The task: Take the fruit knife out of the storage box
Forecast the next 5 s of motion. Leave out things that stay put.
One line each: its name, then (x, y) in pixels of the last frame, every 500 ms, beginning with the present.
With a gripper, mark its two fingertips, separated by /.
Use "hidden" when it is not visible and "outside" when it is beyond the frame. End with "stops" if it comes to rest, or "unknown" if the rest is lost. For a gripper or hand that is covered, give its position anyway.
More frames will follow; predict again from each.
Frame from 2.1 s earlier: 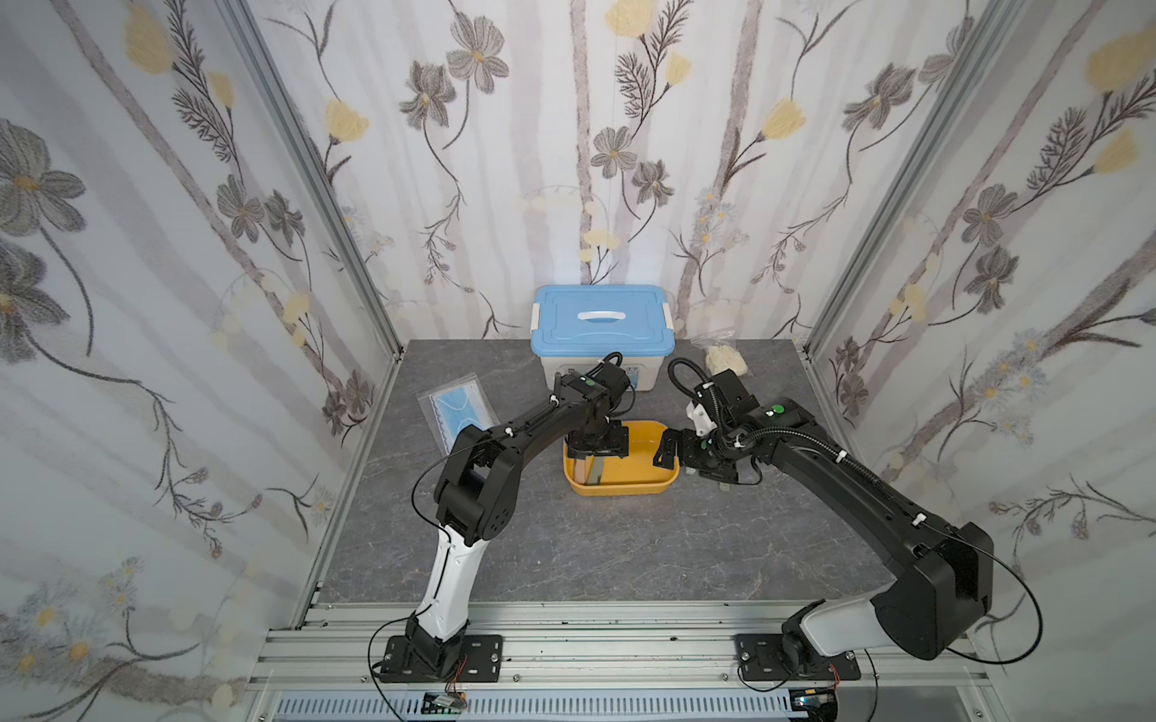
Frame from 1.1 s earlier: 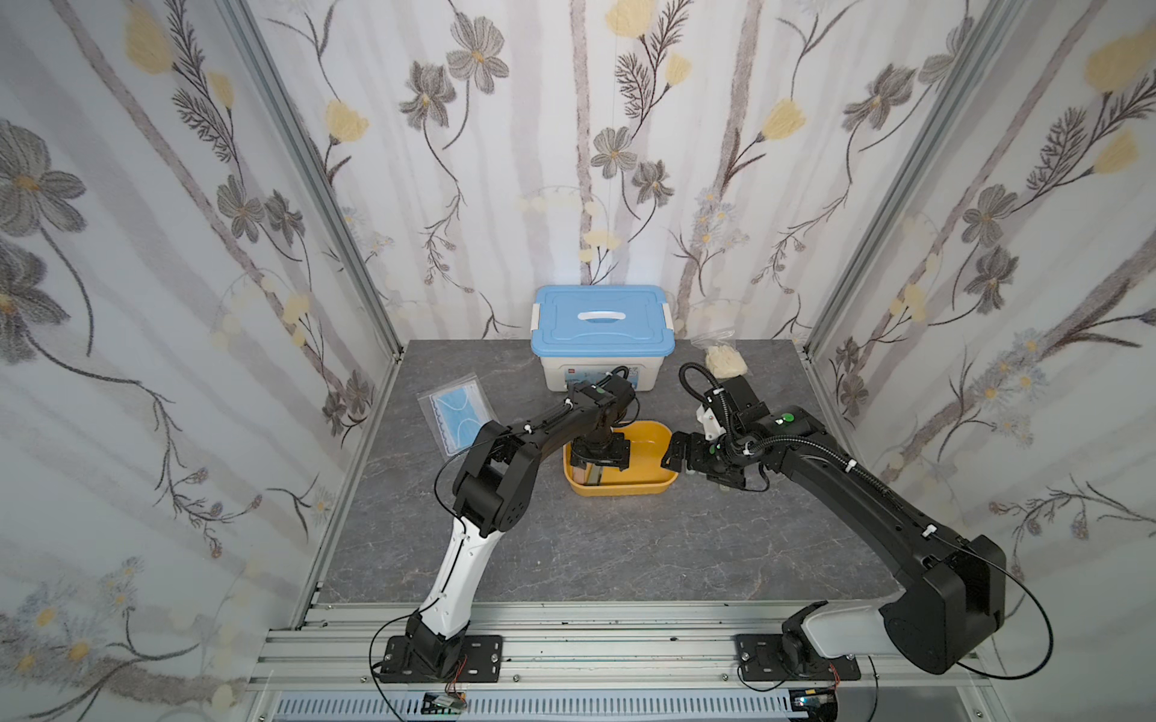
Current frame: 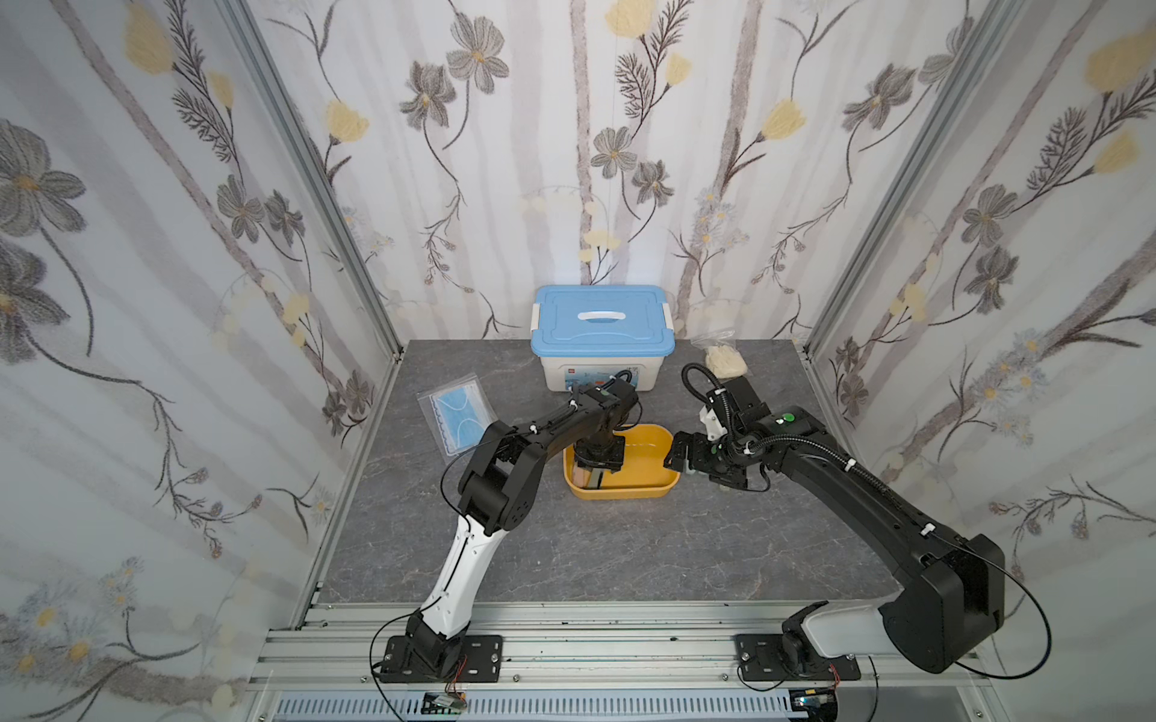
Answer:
olive green fruit knife: (596, 471) (597, 471) (598, 471) (597, 470) (595, 463) (593, 450) (550, 452) (537, 465) (536, 472) stops
robot's left gripper: (593, 470)/(613, 472) (594, 470)/(608, 472) (595, 470)/(604, 471) (595, 465)/(604, 467) (598, 454)/(607, 455) (593, 442)/(602, 443) (550, 438)/(559, 438) (534, 457)/(543, 457) (534, 469)/(543, 469) (519, 462)/(553, 461) (539, 439)/(573, 440)
robot's right gripper: (665, 464)/(708, 478) (663, 462)/(706, 476) (655, 452)/(696, 466) (655, 453)/(695, 467) (654, 455)/(694, 469) (645, 447)/(684, 462) (611, 440)/(650, 452) (590, 437)/(627, 449) (584, 436)/(620, 449) (591, 441)/(627, 454) (619, 449)/(655, 463)

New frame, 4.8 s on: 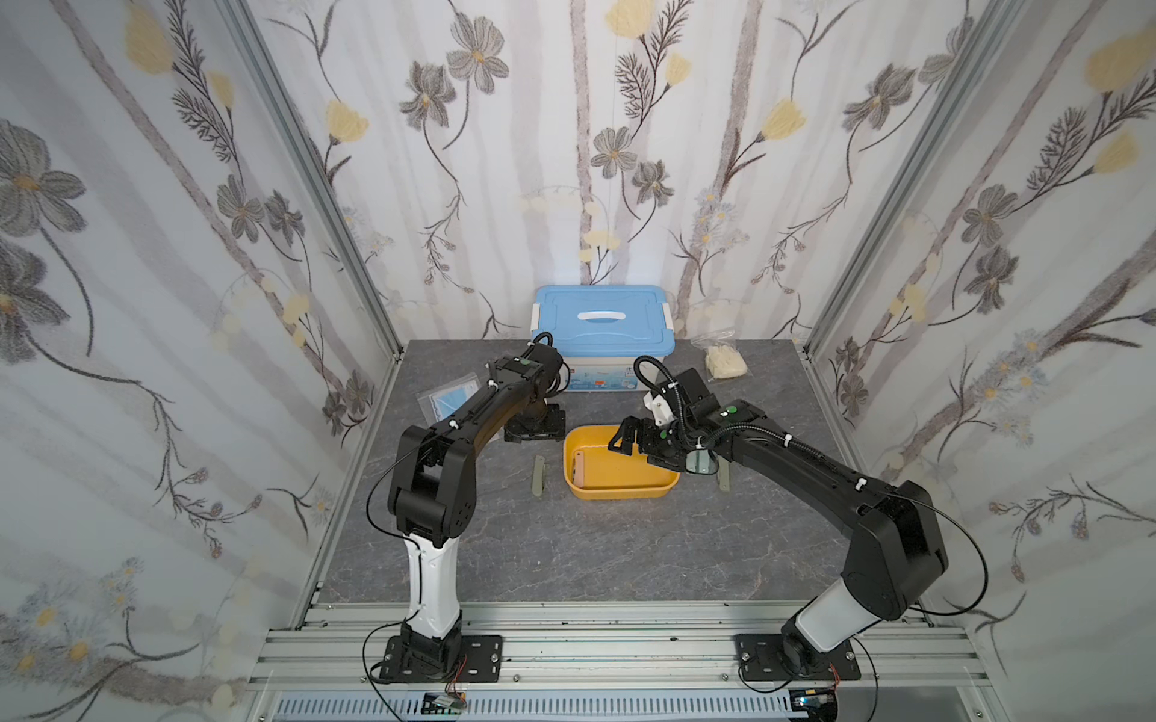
robot's left gripper: (523, 441)/(557, 441) (569, 449)/(594, 449) (572, 461)/(593, 462) (572, 464)/(593, 464) (577, 469)/(598, 469) (584, 469)/(605, 469) (576, 470)/(597, 471) (581, 470)/(597, 472) (586, 470)/(594, 470) (585, 468)/(594, 469) (590, 447)/(599, 448)
robot's right gripper: (609, 447)/(646, 460) (632, 458)/(670, 471) (650, 460)/(687, 476) (658, 458)/(695, 474) (660, 458)/(696, 475) (658, 456)/(694, 474) stops

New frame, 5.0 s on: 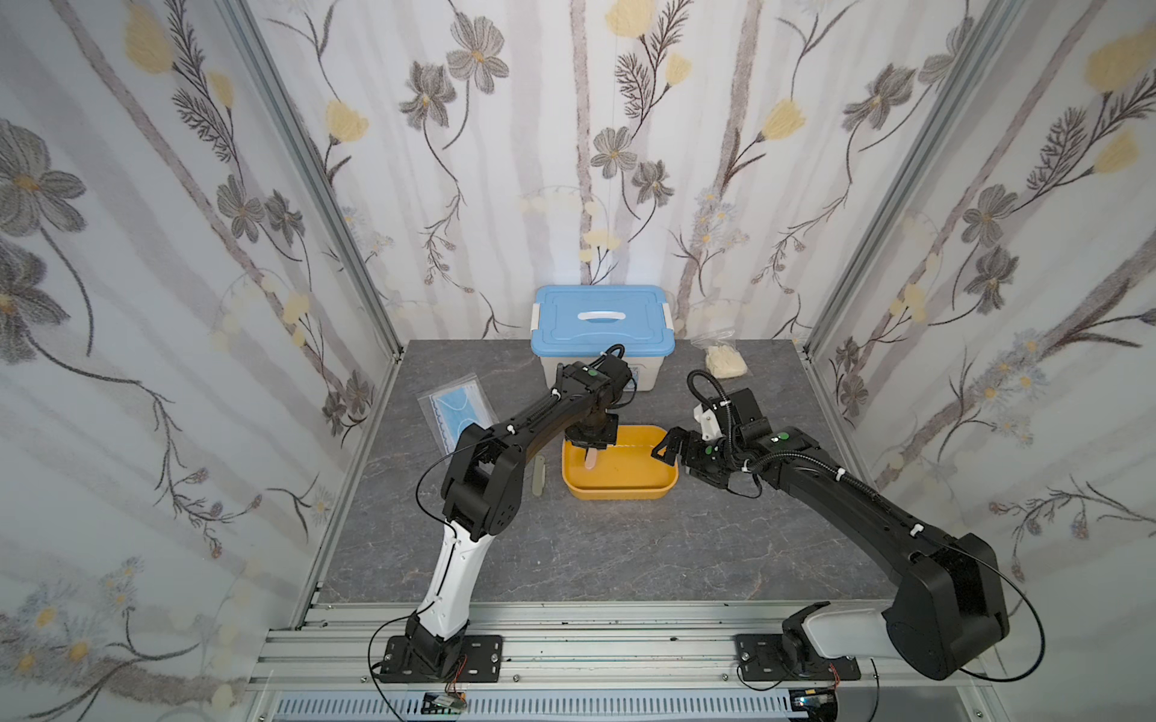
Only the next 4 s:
pink fruit knife: (592, 453) (571, 442) (537, 454) (517, 464) (518, 475) stops
robot's left gripper: (590, 447)/(599, 448) (566, 436)/(575, 437) (523, 446)/(532, 446) (515, 465)/(523, 464) (515, 473)/(523, 473) (505, 467)/(533, 466) (493, 430)/(537, 427) (457, 427)/(507, 425) (433, 469)/(481, 462)
robot's right gripper: (652, 454)/(687, 472) (613, 444)/(649, 458) (581, 440)/(615, 454) (567, 441)/(601, 454) (568, 442)/(602, 455) (570, 444)/(605, 456) (591, 438)/(626, 449) (671, 425)/(711, 433) (721, 470)/(768, 465)

